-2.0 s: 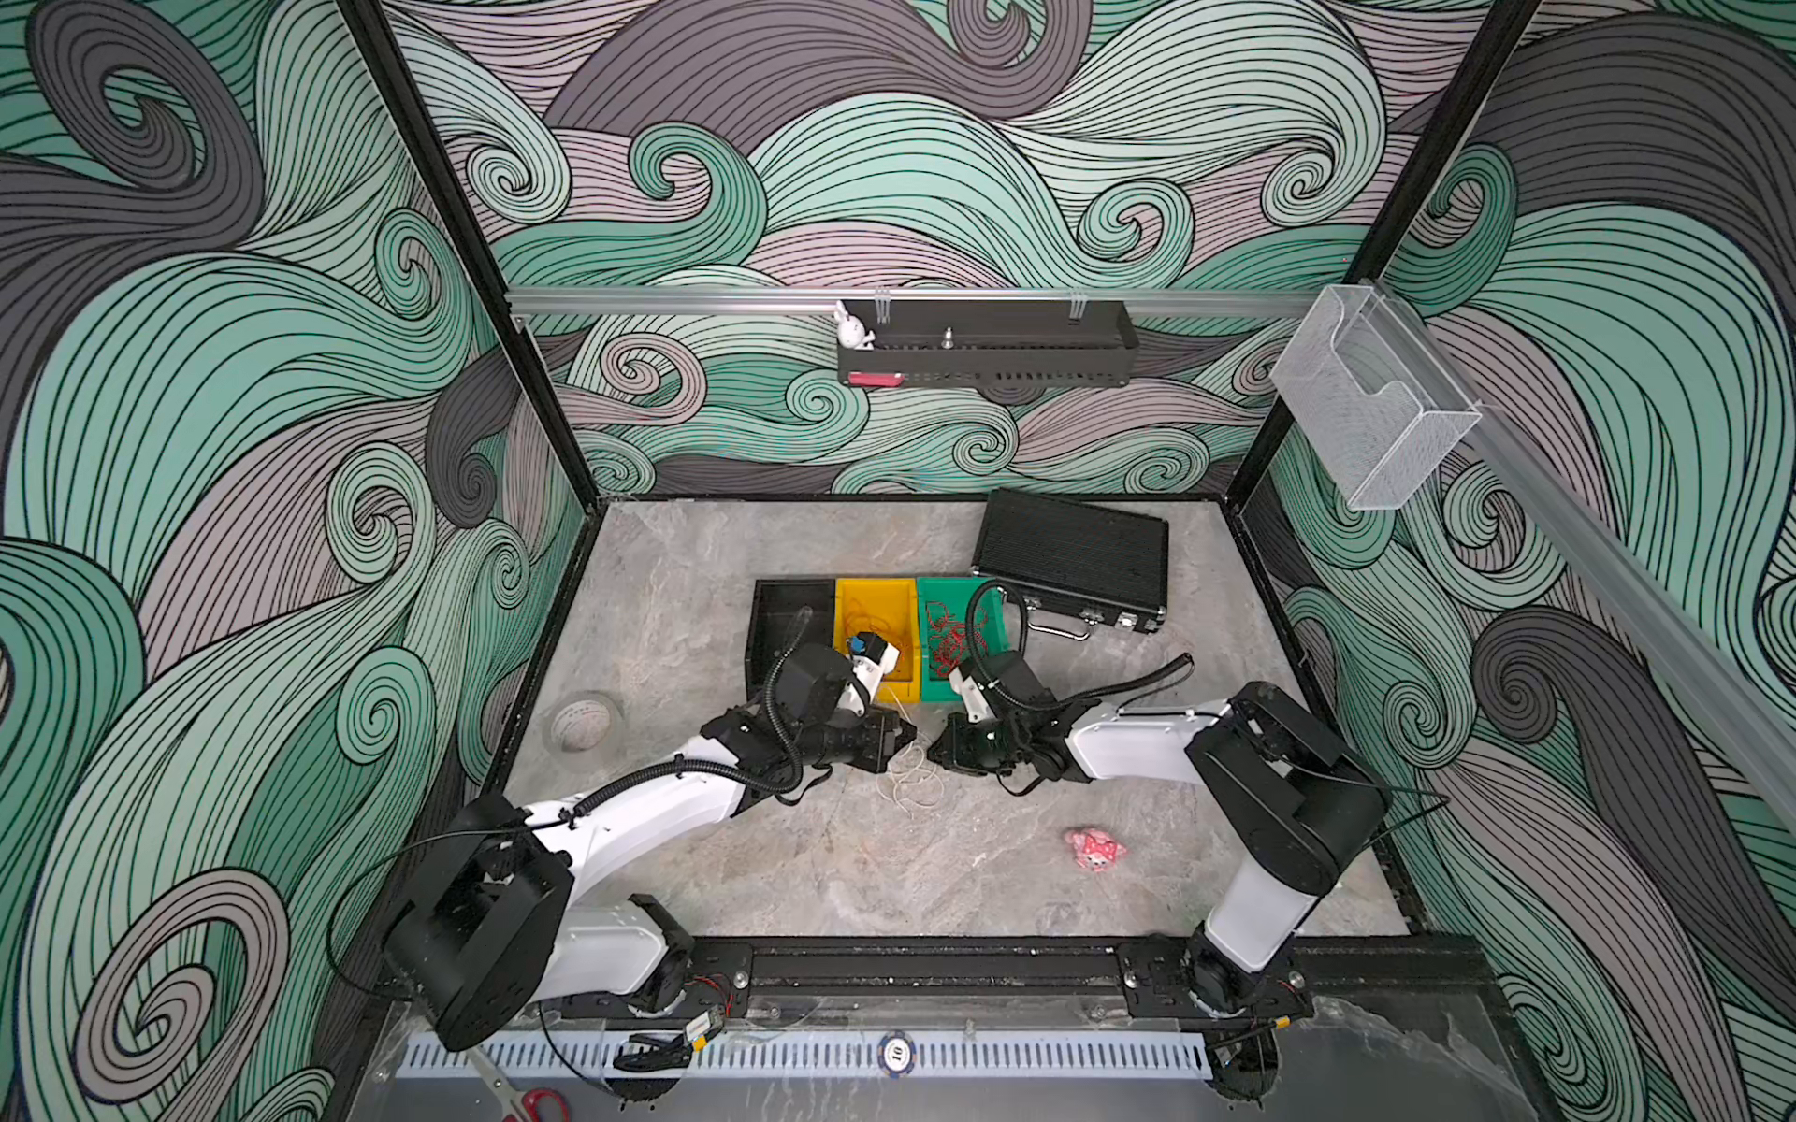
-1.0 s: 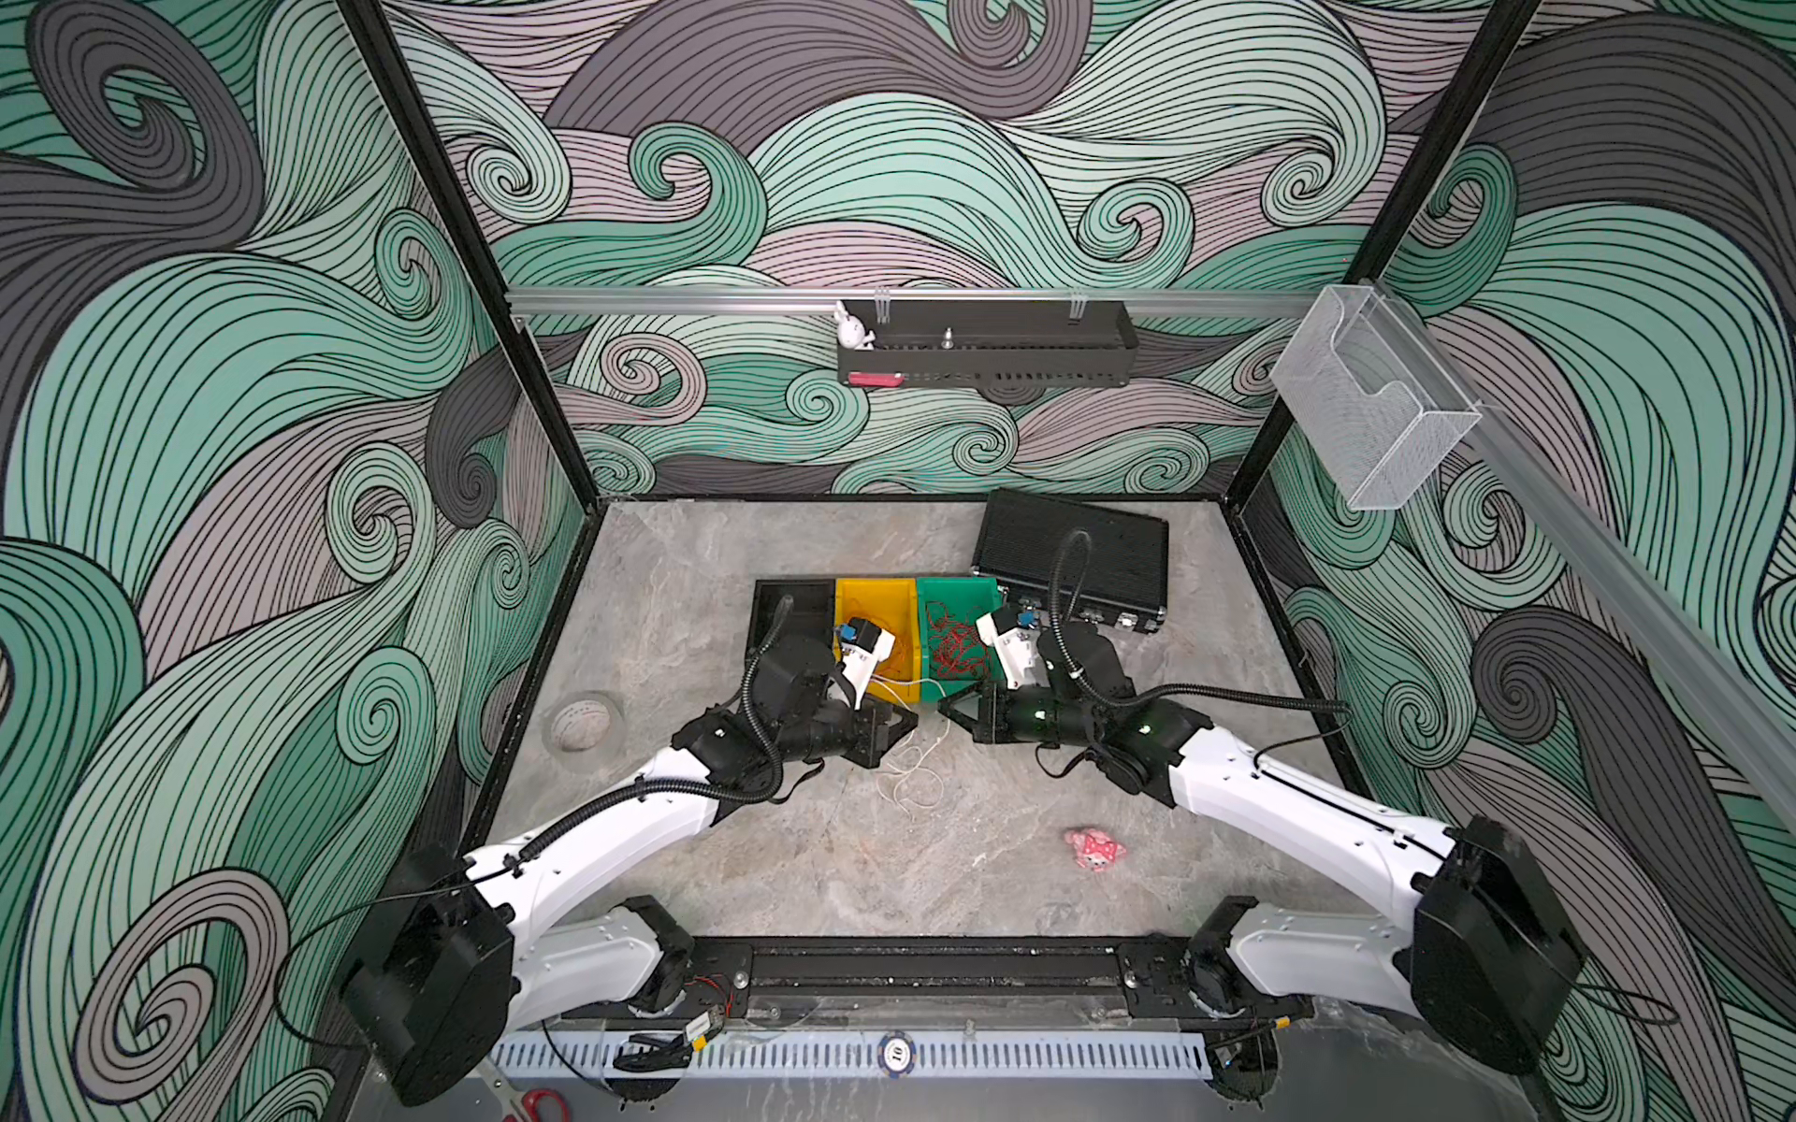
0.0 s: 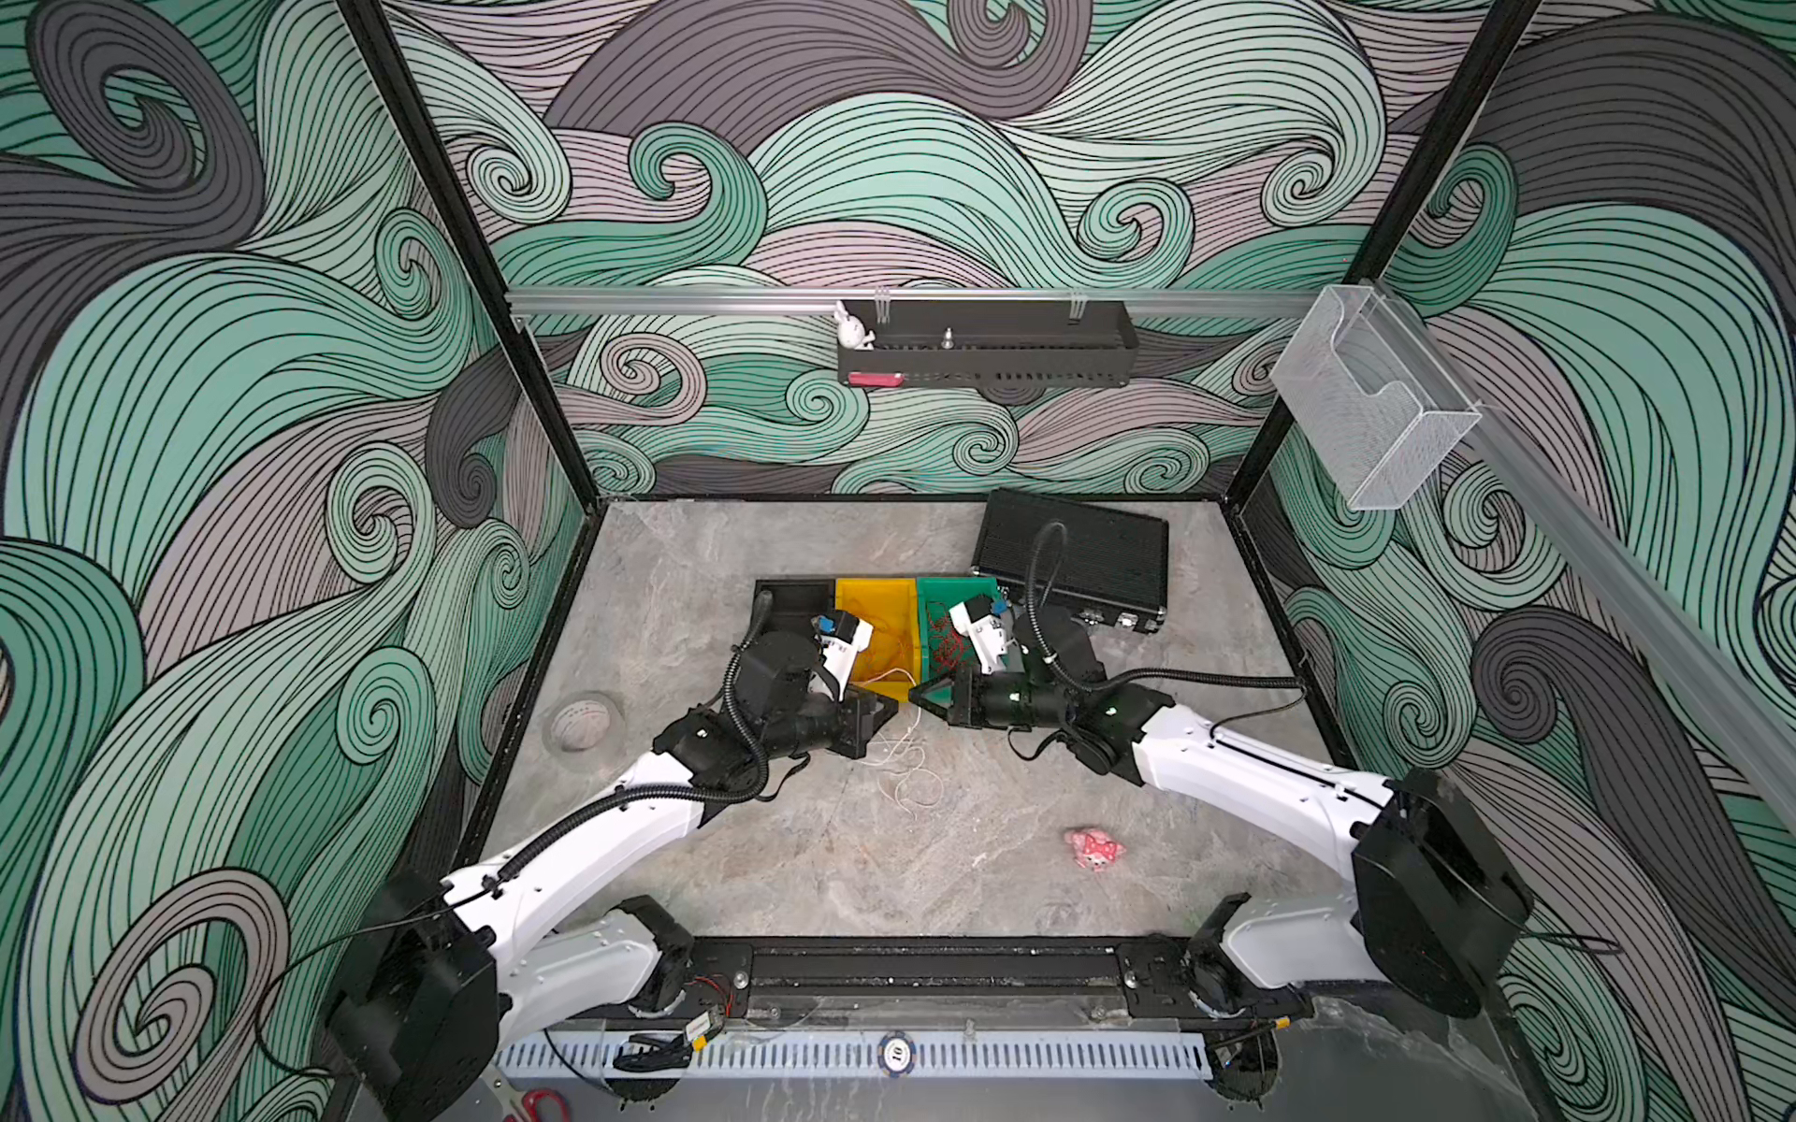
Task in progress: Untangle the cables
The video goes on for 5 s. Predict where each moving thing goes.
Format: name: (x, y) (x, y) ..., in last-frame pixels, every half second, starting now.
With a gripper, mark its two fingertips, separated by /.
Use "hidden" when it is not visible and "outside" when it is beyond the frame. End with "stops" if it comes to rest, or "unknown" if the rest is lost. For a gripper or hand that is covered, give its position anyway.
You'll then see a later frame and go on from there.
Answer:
thin white cable: (892, 715) (838, 659) (801, 620) (790, 609) (791, 611) (806, 620) (808, 621) (801, 630) stops
robot's left gripper: (895, 706)/(896, 707) (835, 680)/(837, 680) (770, 671)/(792, 671) (748, 665)/(778, 661) (743, 662)/(776, 655) (751, 662)/(784, 654) (750, 660)/(783, 652) (746, 658)/(779, 650) (745, 669)/(778, 660) (749, 671)/(785, 662) (825, 728)/(863, 726)
robot's right gripper: (910, 696)/(911, 696) (866, 632)/(866, 632) (826, 576)/(827, 576) (807, 585)/(808, 585) (795, 581)/(796, 581) (839, 590)/(841, 589) (869, 575)/(871, 575) (811, 590)/(812, 590) (800, 615)/(813, 613) (812, 600)/(834, 596) (919, 624)/(942, 622)

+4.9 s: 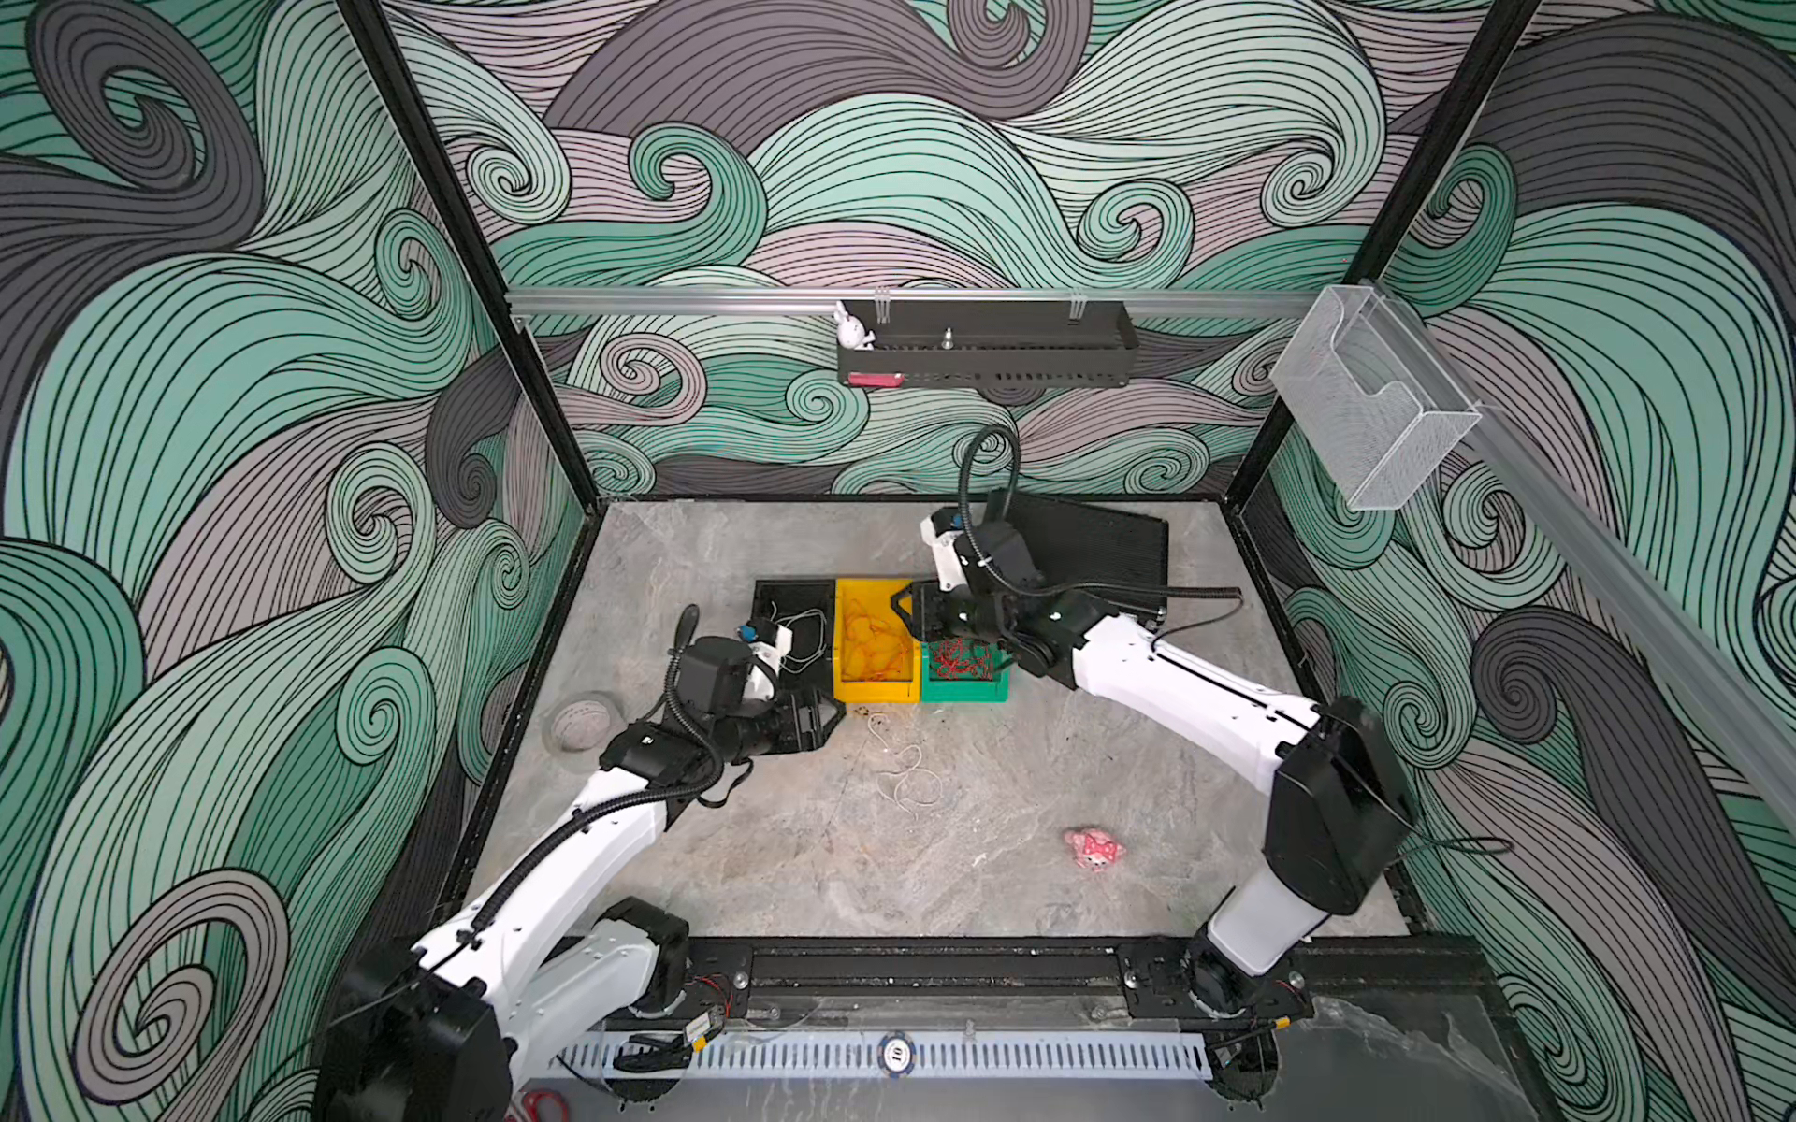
thin white cable: (904, 769) (904, 769) (904, 769) (904, 769) (865, 726) (805, 656) (803, 653) stops
robot's left gripper: (805, 712)/(843, 708) (862, 776)/(908, 785) (881, 775)/(913, 785) (900, 779)/(901, 780) (892, 722)/(894, 723) (786, 657)/(788, 657) (798, 639)/(800, 639) (790, 631)/(791, 631) (788, 636)/(801, 639) (766, 610)/(810, 617) (717, 630)/(790, 635)
robot's right gripper: (892, 601)/(915, 598) (967, 686)/(990, 685) (987, 698)/(1008, 698) (992, 699)/(1013, 699) (993, 696)/(1014, 697) (997, 698)/(1017, 699) (1002, 697)/(1023, 698) (1008, 697)/(1029, 699) (1009, 696)/(1029, 698) (1024, 690)/(1049, 691) (1089, 659)/(1157, 667)

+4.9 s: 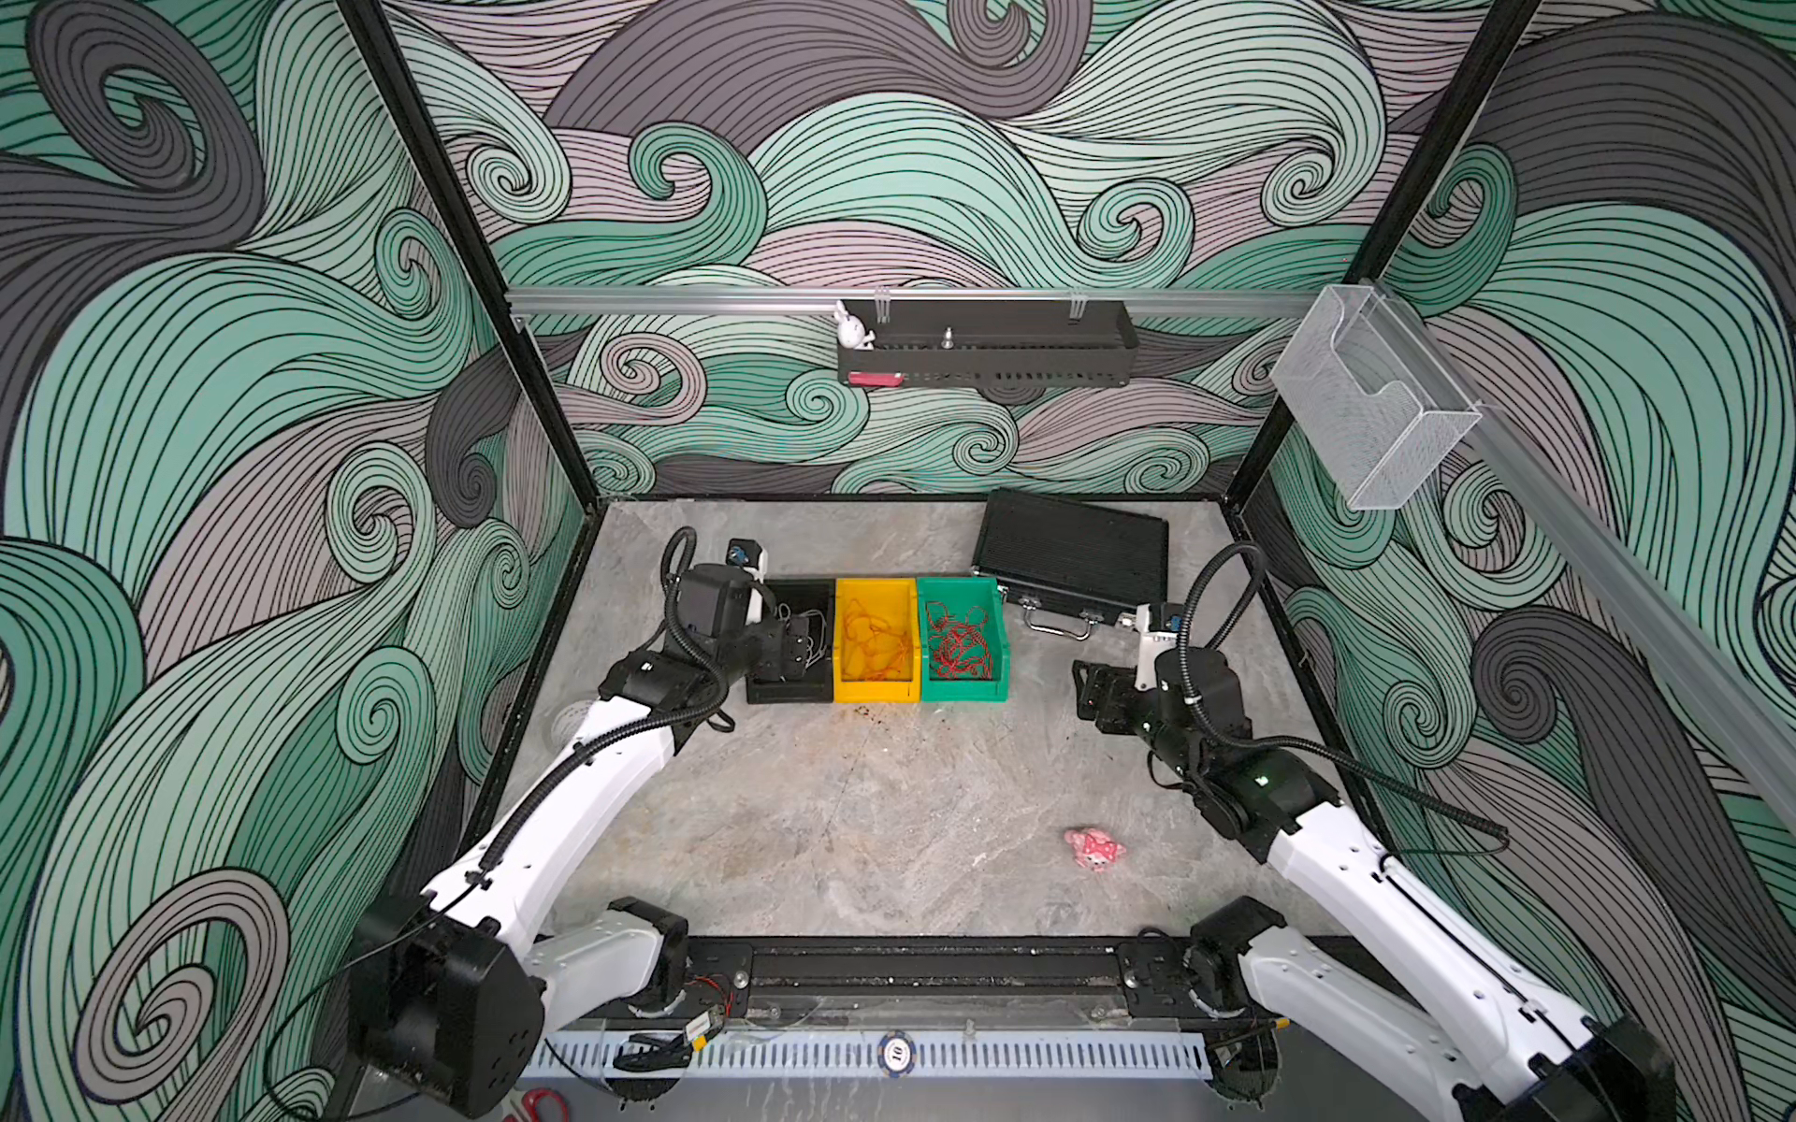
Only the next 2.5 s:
robot's left gripper: (730, 621)/(801, 628) (669, 672)/(742, 666) (656, 662)/(725, 655) stops
robot's right gripper: (1075, 665)/(1132, 671) (1152, 651)/(1230, 674) (1190, 656)/(1267, 686) (1150, 657)/(1224, 674) (1131, 628)/(1201, 637) (1127, 631)/(1196, 639)

